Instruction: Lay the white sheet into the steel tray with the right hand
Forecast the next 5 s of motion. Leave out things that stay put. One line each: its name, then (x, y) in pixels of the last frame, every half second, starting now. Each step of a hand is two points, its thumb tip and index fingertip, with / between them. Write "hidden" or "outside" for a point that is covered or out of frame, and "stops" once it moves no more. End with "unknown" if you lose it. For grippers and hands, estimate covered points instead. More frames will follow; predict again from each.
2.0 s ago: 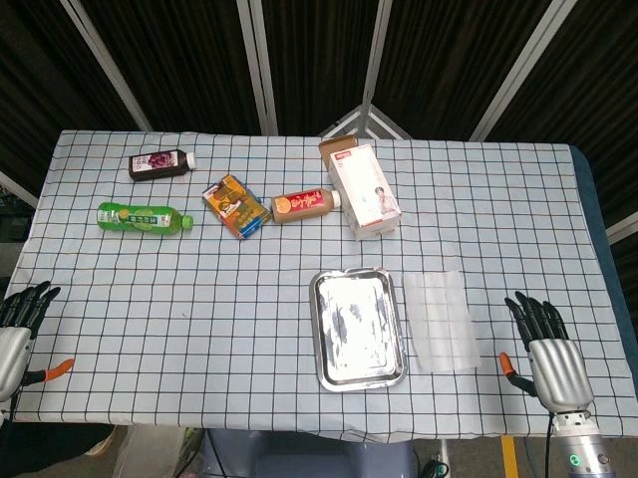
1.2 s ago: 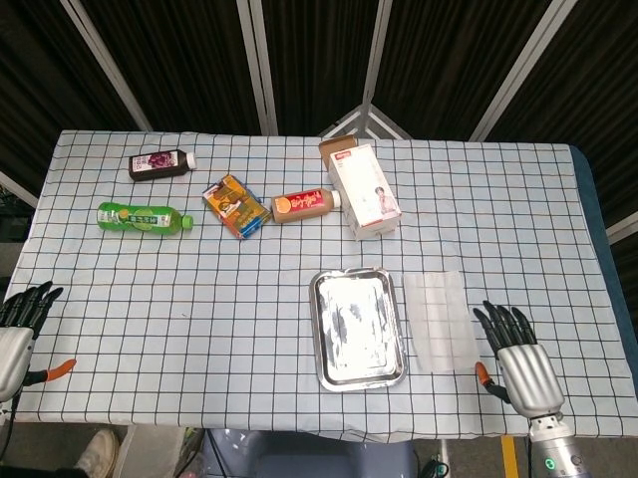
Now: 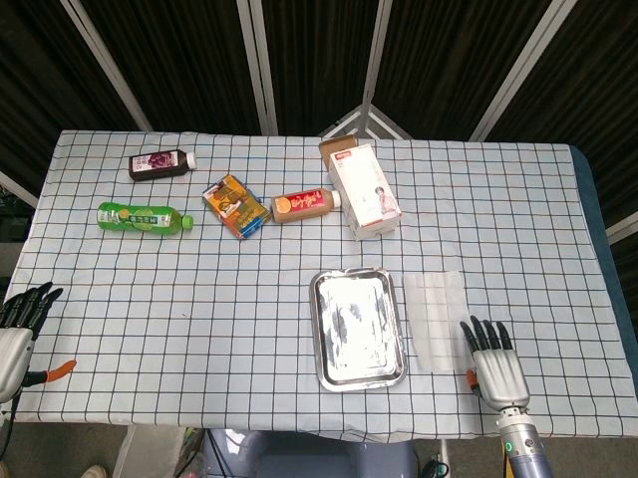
white sheet: (441, 321) (441, 321) (441, 321) (439, 319) (433, 310) (433, 311) (429, 311) (405, 328) (377, 341) (388, 336) (375, 335)
right hand: (470, 370)/(462, 322) (477, 371)/(469, 324) (476, 367)/(468, 321) (472, 364)/(465, 317) (464, 355)/(459, 328) (459, 349)/(458, 345) (447, 343)/(446, 340) (411, 339)/(409, 336) (378, 359)/(376, 356) (381, 373)/(378, 370) (362, 361)/(359, 358)

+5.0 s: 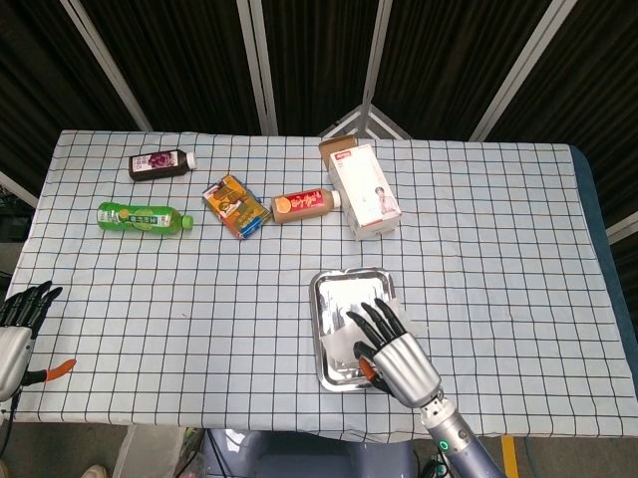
white sheet: (374, 335) (345, 341) (342, 338) (356, 328) (363, 332) (365, 335) (364, 329) stops
right hand: (361, 360)/(358, 356) (333, 356)/(330, 353) (343, 361)/(340, 358) (372, 368)/(369, 365) (386, 377)/(383, 374) (386, 381)/(381, 376) (385, 373)/(376, 362) (391, 374)/(364, 341) (395, 376)/(358, 342) (382, 383)/(357, 343) (383, 383)/(359, 349)

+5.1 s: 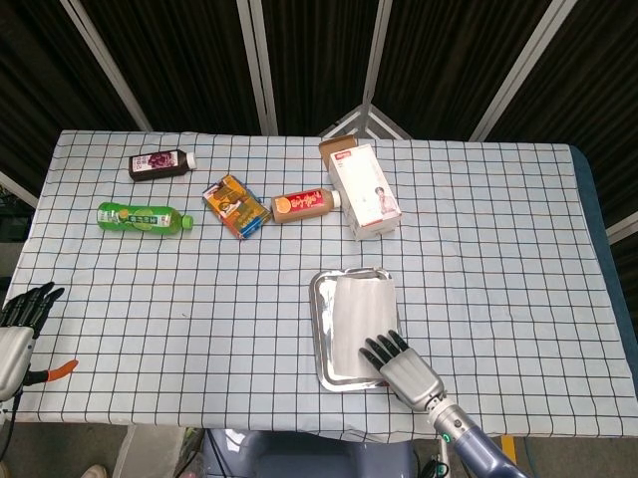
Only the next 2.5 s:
right hand: (384, 382)/(360, 350) (383, 383)/(359, 353) (382, 384)/(356, 354) (381, 384)/(354, 356) (384, 378)/(355, 346) (399, 366)/(367, 322)

